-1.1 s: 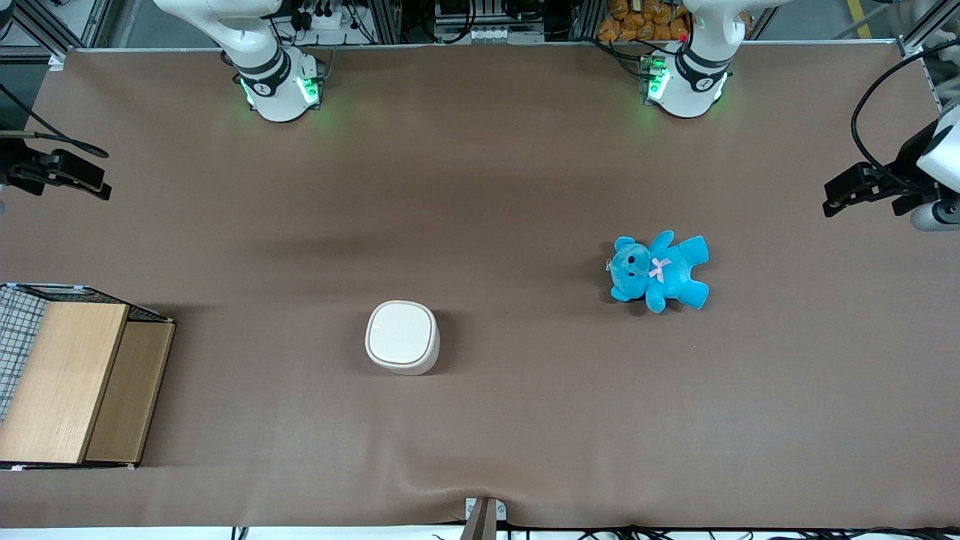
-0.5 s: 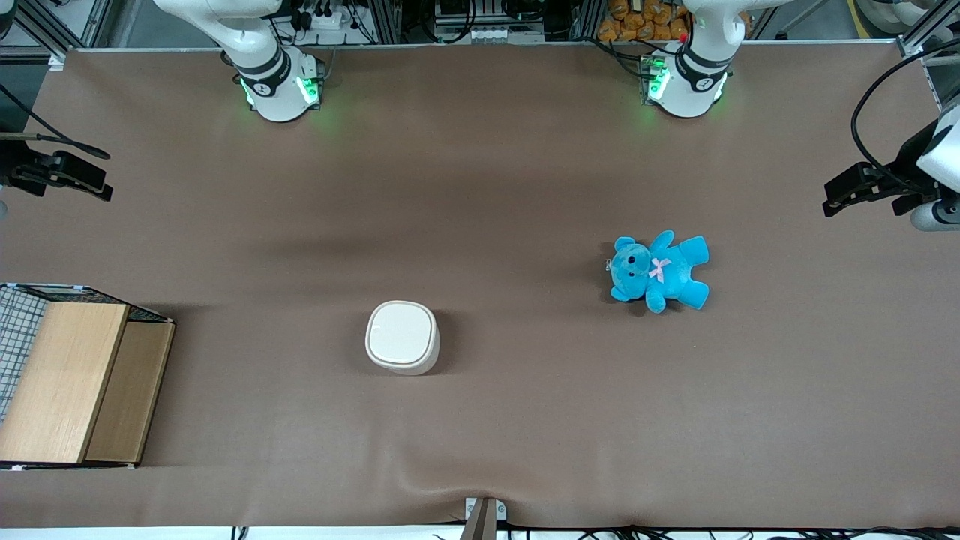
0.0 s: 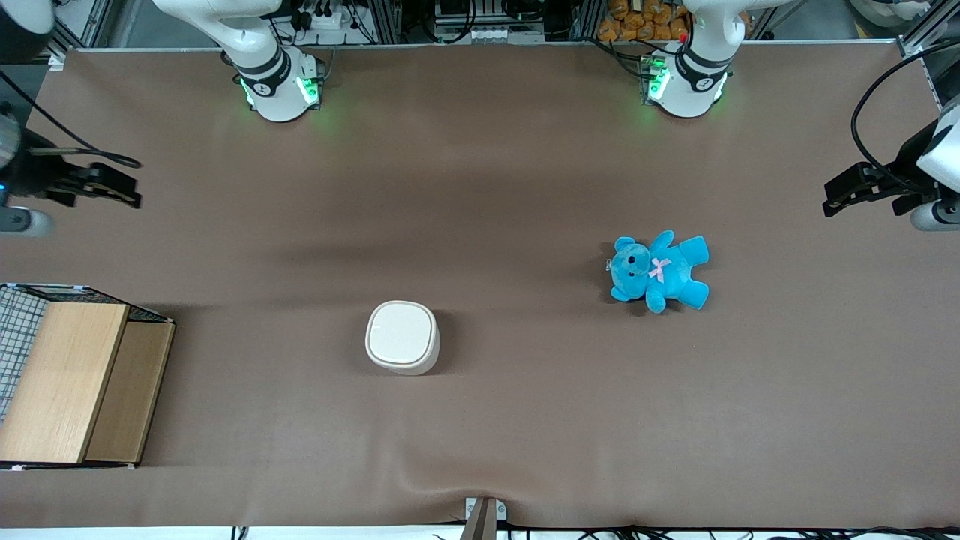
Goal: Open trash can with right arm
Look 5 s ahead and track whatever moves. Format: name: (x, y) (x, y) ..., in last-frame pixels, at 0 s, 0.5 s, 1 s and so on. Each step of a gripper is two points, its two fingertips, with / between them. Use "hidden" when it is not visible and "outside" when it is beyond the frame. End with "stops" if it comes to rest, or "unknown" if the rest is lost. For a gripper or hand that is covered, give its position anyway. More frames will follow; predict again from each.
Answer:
gripper: (82, 203)/(141, 204) (169, 256)/(219, 262) (279, 305)/(291, 306) (355, 323)/(356, 323) (376, 320)/(377, 320) (371, 331)/(371, 331) (374, 335)/(374, 335) (375, 338)/(376, 338) (377, 334)/(377, 334) (393, 325)/(393, 325) (389, 309)/(414, 315)

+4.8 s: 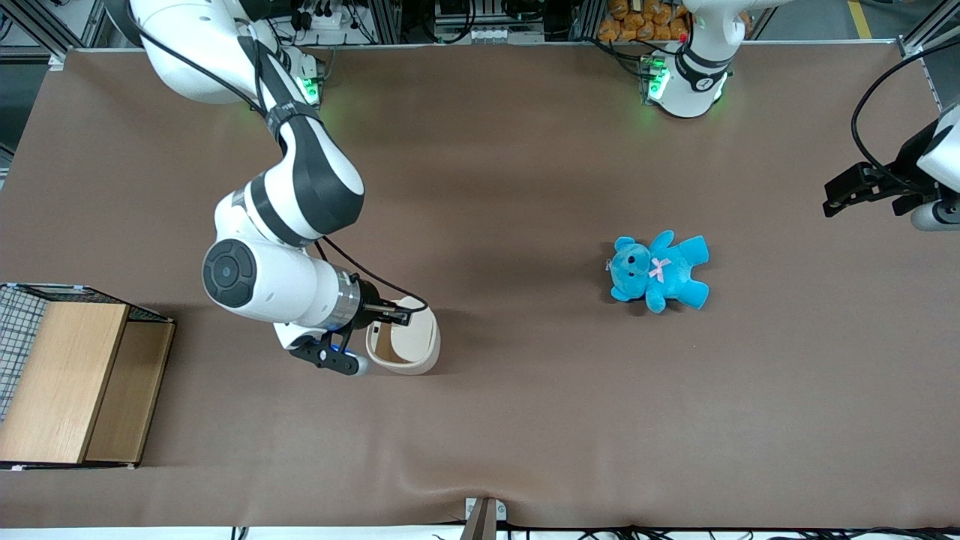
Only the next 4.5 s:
gripper: (396, 312)/(411, 317) (326, 291)/(374, 299) (197, 289)/(248, 296) (110, 240)/(165, 248) (101, 192)/(157, 199) (83, 195)/(141, 199) (73, 195)/(131, 199) (68, 196)/(127, 201) (60, 197)/(119, 202) (59, 198)/(119, 202)

